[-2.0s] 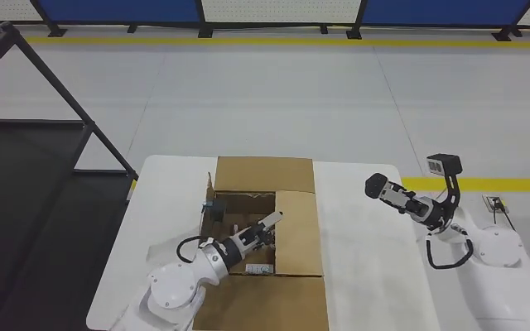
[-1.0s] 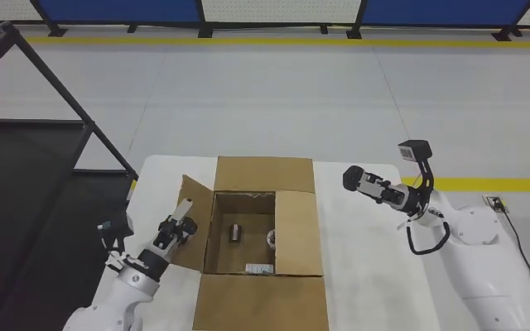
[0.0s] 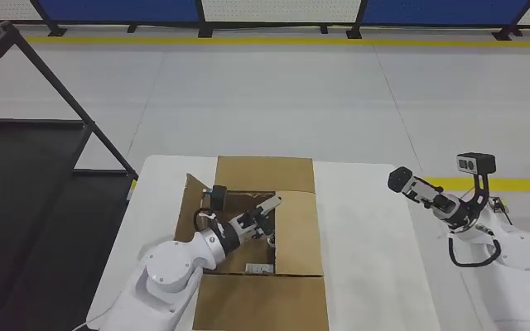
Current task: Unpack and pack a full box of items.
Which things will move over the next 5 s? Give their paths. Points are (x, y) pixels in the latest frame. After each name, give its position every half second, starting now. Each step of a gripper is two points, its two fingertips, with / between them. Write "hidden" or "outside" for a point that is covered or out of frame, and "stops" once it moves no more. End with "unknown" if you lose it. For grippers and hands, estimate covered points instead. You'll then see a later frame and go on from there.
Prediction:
robot's left gripper: (268, 223)/(279, 196) (266, 227)/(280, 201) (276, 226)/(289, 201) (295, 217)/(308, 195) (314, 214)/(331, 193) (318, 218)/(334, 197) (319, 219)/(334, 197) (323, 220)/(339, 199) (325, 221)/(342, 200) (322, 213)/(337, 191) (293, 184)/(301, 164)
robot's right gripper: (417, 186)/(392, 174) (423, 187)/(396, 175) (425, 189)/(398, 177) (446, 190)/(415, 177) (457, 194)/(423, 182) (443, 210)/(403, 197) (421, 231)/(394, 215) (395, 248)/(374, 232) (378, 276)/(359, 253) (362, 278)/(356, 255) (355, 254)/(359, 244)

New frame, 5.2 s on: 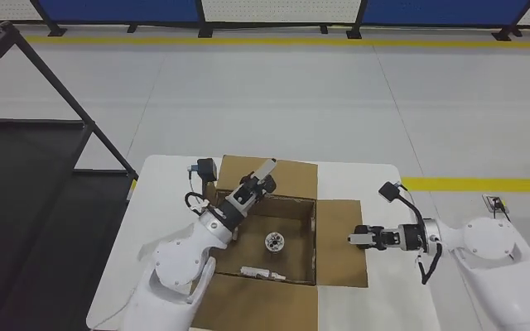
cardboard box: (263, 240) (262, 240) (262, 240) (262, 241) (256, 243) stops
round silver part with holes: (274, 242) (274, 242) (274, 242) (274, 242) (268, 247) stops
small white bottle: (263, 272) (263, 272) (263, 272) (260, 273) (251, 274) stops
robot's left gripper: (267, 178)/(272, 160) (241, 201)/(249, 186) (226, 216)/(237, 203) (246, 241)/(270, 232) (225, 235)/(253, 224) (203, 228)/(230, 216) (180, 228)/(207, 212) (164, 249)/(185, 228) (158, 258)/(175, 234) (151, 256)/(164, 230) (168, 260)/(180, 236)
robot's right gripper: (350, 240)/(356, 236) (343, 227)/(350, 226) (343, 219)/(349, 222) (341, 218)/(348, 222) (340, 218)/(346, 222) (336, 220)/(343, 222) (338, 225)/(345, 226) (331, 227)/(340, 226) (322, 228)/(332, 225) (320, 226)/(331, 224) (318, 225)/(329, 222)

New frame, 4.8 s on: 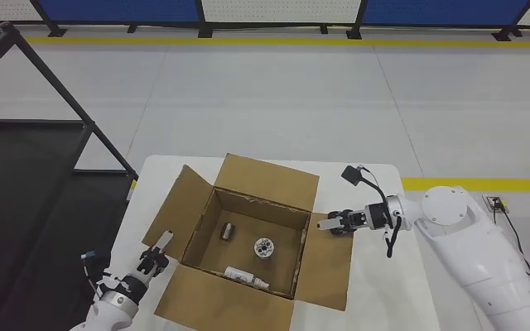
cardboard box: (250, 242) (256, 238) (264, 233) (268, 231) stops
round silver part with holes: (263, 248) (270, 244) (276, 239) (280, 236) (281, 236) (281, 236) (281, 236) (281, 236) (281, 236) (281, 236) (274, 227)
small white bottle: (246, 277) (254, 274) (262, 264) (269, 256) stops
dark metal cylinder: (227, 233) (232, 230) (240, 227) stops
robot's left gripper: (159, 257)/(170, 231) (179, 261)/(190, 237) (192, 253)/(199, 229) (200, 262)/(207, 238) (194, 267)/(194, 245) (143, 258)/(110, 243) (126, 258)/(74, 248) (135, 259)/(87, 249) stops
robot's right gripper: (319, 226)/(330, 223) (318, 222)/(329, 220) (323, 217)/(332, 216) (322, 208)/(326, 207) (321, 187)/(322, 189) (269, 240)/(295, 207) (260, 245)/(290, 212) (260, 247)/(290, 213) (264, 249)/(291, 215) (266, 248)/(287, 222) (265, 233)/(276, 218)

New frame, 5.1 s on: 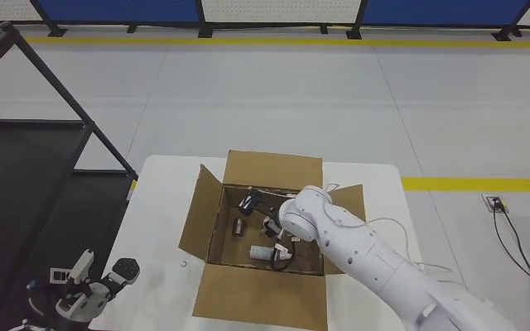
round silver part with holes: (272, 225) (270, 220) (291, 198) (395, 202) (390, 234) (388, 234) (388, 234) (388, 234) hidden hidden hidden
robot's left gripper: (135, 261)/(86, 252) (135, 261)/(86, 252) (135, 261)/(86, 252) (135, 261)/(86, 252) (135, 261)/(86, 252) (135, 261)/(86, 252) (135, 261)/(86, 252) (135, 261)/(86, 252) (131, 260)/(81, 250) (113, 258)/(57, 248) (114, 257)/(59, 246)
robot's right gripper: (263, 231)/(273, 215) (262, 232)/(273, 213) (282, 198)/(299, 184) (387, 198)/(411, 197) (384, 233)/(403, 231) (380, 233)/(398, 231) (373, 232)/(404, 229) (388, 200)/(439, 201) (312, 206)/(360, 172) (259, 238)/(280, 192) (252, 248)/(272, 206)

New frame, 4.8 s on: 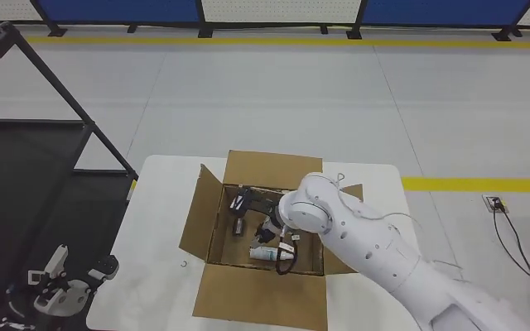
small white bottle: (271, 254) (271, 254) (271, 254) (271, 254) (272, 243) (264, 232) (267, 230) (292, 235) (336, 242) (379, 249) (398, 255)
robot's right gripper: (251, 249)/(270, 206) (252, 251)/(272, 208) (260, 263)/(269, 219) (261, 268)/(269, 227) (263, 247)/(265, 238) (252, 234)/(253, 225) (249, 232)/(252, 222) (253, 237)/(256, 226) (257, 224)/(264, 212) (352, 211)/(365, 206) (388, 259)/(399, 257)

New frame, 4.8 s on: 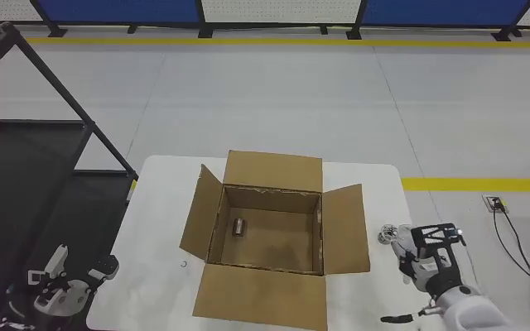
small white bottle: (406, 253) (387, 257) (377, 258) hidden hidden hidden hidden hidden hidden (374, 257) (374, 257)
robot's left gripper: (114, 257)/(59, 246) (114, 257)/(59, 246) (114, 257)/(59, 246) (114, 257)/(59, 246) (114, 257)/(59, 246) (113, 257)/(59, 245) (99, 258)/(39, 248) (98, 260)/(38, 249) (98, 260)/(38, 249) (107, 261)/(52, 249) (114, 261)/(62, 247)
robot's right gripper: (396, 242)/(409, 241) (372, 259)/(381, 258) (367, 255)/(376, 253) (359, 255)/(383, 251) (369, 246)/(405, 239) (336, 246)/(387, 201) (252, 239)/(276, 186) (230, 238)/(249, 192) (231, 239)/(250, 193) (234, 250)/(243, 204) (230, 250)/(243, 208)

